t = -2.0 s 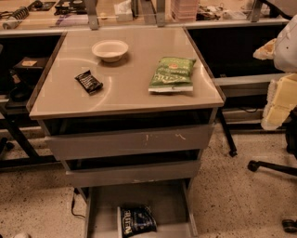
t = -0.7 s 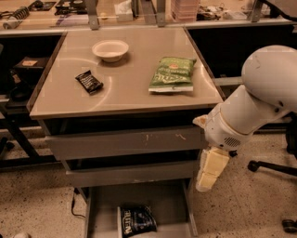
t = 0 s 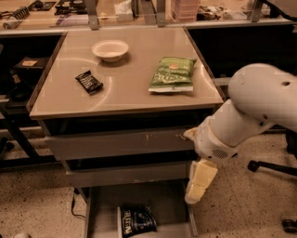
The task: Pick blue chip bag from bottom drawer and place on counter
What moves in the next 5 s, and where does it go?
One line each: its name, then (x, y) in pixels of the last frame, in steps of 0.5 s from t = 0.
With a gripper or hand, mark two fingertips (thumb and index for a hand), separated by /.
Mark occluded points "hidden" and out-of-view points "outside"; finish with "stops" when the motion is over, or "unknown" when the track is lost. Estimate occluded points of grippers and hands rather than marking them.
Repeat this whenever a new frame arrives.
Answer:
robot gripper with yellow fingers: (190, 201)/(184, 134) (165, 221)/(164, 157) (155, 227)/(155, 166) (155, 230)/(159, 172) (155, 233)/(162, 177) (154, 236)/(164, 182) (153, 236)/(162, 185) (146, 235)/(156, 188) (142, 234)/(151, 192) (138, 236)/(147, 195) (135, 236)/(143, 197)

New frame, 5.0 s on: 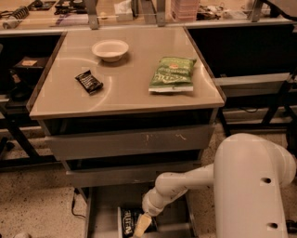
robot gripper with yellow fingers: (135, 236)/(143, 197) (132, 236)/(139, 199) (131, 236)/(135, 200) (134, 236)/(136, 201) (137, 236)/(137, 201) (138, 236)/(138, 202) (139, 236)/(138, 203) (137, 235)/(137, 207) (135, 231)/(136, 211) (135, 231)/(135, 213) (135, 231)/(135, 213)
human hand: outside outside outside outside (1, 222)/(8, 198) (1, 225)/(8, 205) (1, 229)/(7, 213) outside outside outside outside

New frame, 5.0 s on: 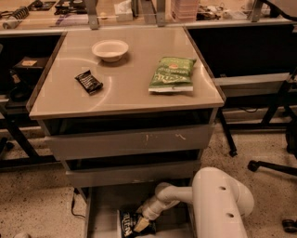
blue chip bag: (136, 224) (138, 222) (140, 221) (143, 220) (147, 217) (150, 212) (153, 208) (160, 199) (167, 190) (170, 181) (171, 175)
robot gripper with yellow fingers: (135, 231)/(135, 213) (136, 227)/(138, 212) (139, 226)/(141, 211) (142, 225)/(144, 210) (145, 223)/(147, 208) (148, 218)/(150, 203) (152, 214)/(154, 198) (158, 206)/(161, 190) (165, 198)/(168, 182) (167, 189)/(170, 173) (167, 184)/(170, 167)

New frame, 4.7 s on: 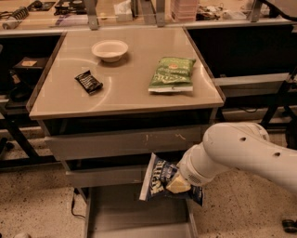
blue chip bag: (170, 180) (171, 173) (172, 155) (171, 139) (168, 134) (157, 112) (148, 92) (138, 78) (125, 72) (116, 69) (116, 70)
robot gripper with yellow fingers: (167, 189)/(170, 172) (167, 181)/(171, 164) (167, 164)/(171, 146) (166, 148)/(170, 129) (164, 144)/(168, 125) (153, 120)/(157, 103) (143, 100)/(147, 83) (134, 86)/(138, 70) (122, 79)/(126, 64) (114, 75)/(117, 61) (114, 76)/(117, 62)

